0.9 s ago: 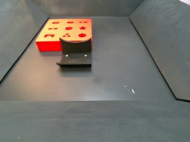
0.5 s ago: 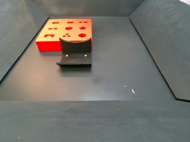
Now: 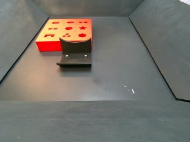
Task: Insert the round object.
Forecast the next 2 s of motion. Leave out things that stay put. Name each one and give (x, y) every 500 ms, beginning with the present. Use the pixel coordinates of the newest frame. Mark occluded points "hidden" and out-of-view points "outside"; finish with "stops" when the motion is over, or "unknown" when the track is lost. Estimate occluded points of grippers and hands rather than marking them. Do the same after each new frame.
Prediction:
green round peg: hidden (77, 2) (75, 5) (70, 10) (66, 15)

